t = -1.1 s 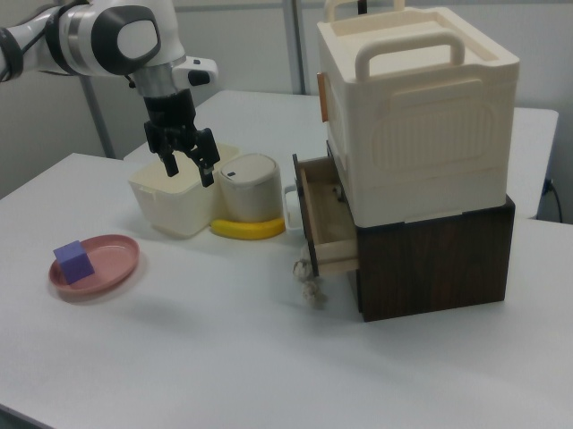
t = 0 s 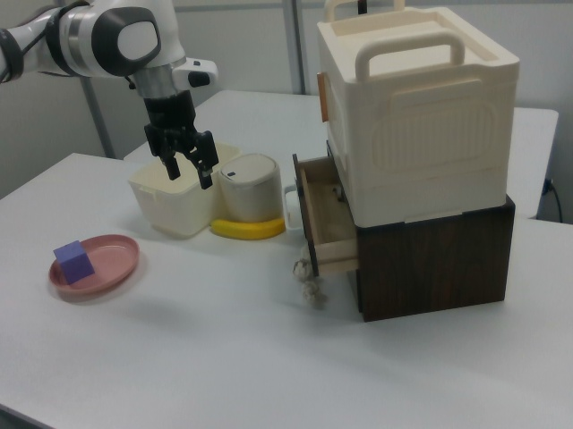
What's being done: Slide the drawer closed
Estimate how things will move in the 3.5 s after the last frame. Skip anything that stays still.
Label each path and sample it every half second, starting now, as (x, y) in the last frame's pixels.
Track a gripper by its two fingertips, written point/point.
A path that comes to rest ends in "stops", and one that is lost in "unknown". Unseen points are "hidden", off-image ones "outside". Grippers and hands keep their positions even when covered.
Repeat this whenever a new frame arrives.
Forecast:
wooden drawer with white handle: (324, 213) (324, 213) (324, 213) (326, 212) (337, 208) (344, 206) stops
gripper: (207, 186)/(177, 177) (194, 189)/(189, 188) (216, 218)/(216, 218) (271, 222)/(271, 222) (322, 211)/(322, 210) (316, 209)/(315, 207) (226, 197)/(217, 193) (198, 186)/(160, 180)

